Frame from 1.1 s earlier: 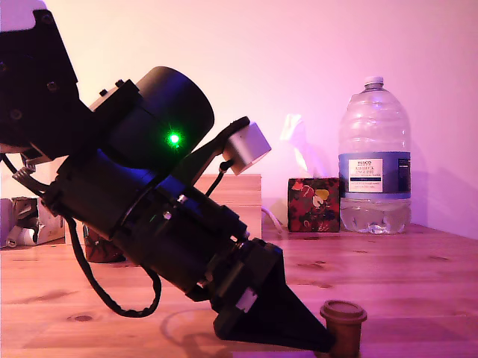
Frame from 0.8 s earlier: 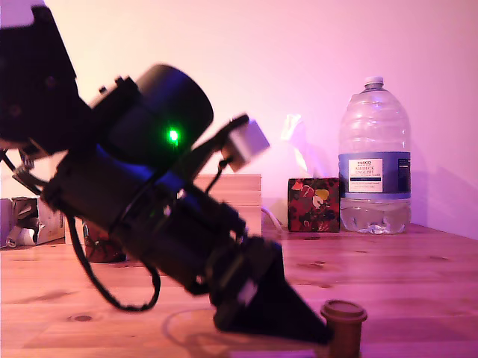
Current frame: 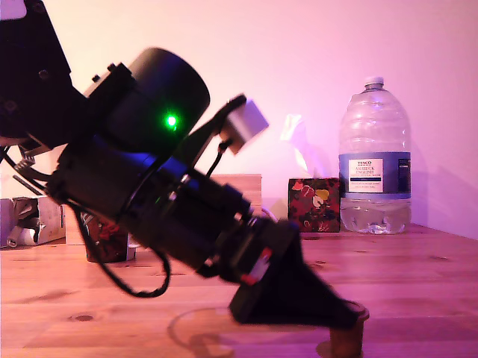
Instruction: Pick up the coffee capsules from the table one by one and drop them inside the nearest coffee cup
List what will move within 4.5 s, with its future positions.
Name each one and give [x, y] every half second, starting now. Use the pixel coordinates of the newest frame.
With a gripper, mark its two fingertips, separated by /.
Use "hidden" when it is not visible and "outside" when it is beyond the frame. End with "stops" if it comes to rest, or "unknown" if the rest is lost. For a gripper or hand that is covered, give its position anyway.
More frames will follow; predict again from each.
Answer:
brown coffee capsule: [347, 330] [347, 330] [347, 330] [348, 328] [350, 320] [343, 248] [314, 201] [218, 148] [127, 144] [72, 142]
black robot gripper: [354, 321]/[329, 307] [362, 326]/[331, 308] [373, 353]/[338, 329] [371, 350]/[346, 331] [364, 341]/[352, 330] [355, 264]/[344, 257] [324, 218]/[316, 212] [225, 163]/[222, 156] [133, 157]/[131, 150] [78, 153]/[76, 147]

